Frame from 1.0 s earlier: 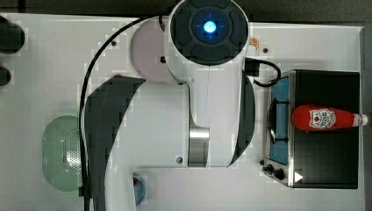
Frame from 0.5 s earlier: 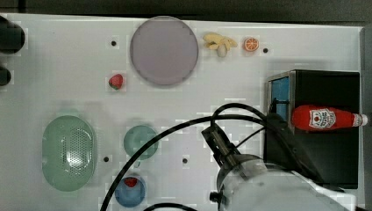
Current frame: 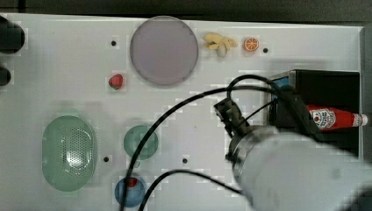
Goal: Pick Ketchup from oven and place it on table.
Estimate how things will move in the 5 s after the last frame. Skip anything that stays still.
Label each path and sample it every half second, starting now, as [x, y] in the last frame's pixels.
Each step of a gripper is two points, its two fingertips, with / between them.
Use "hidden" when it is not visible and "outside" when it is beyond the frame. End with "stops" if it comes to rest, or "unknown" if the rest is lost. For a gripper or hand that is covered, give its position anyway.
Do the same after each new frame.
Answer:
red ketchup bottle: [327, 118] [327, 118] [327, 118] hidden [330, 117] [336, 100] hidden hidden [209, 111] [214, 128] hidden
gripper: [258, 156]/[235, 115] [308, 142]/[300, 106] [342, 142]/[341, 109] [322, 138]/[322, 110] [325, 127]/[325, 106] [336, 111]/[332, 84] [218, 95]/[203, 72] [202, 105]/[188, 87] [206, 131]/[195, 115] [205, 136]/[190, 117] [198, 112]/[179, 87]

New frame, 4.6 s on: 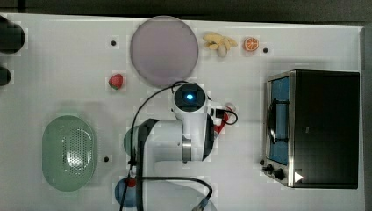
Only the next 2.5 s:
gripper: [202, 132]/[186, 113] [199, 110]/[179, 84] [215, 105]/[190, 73] [204, 104]/[176, 71] [209, 111]/[184, 80] [214, 103]/[189, 69]

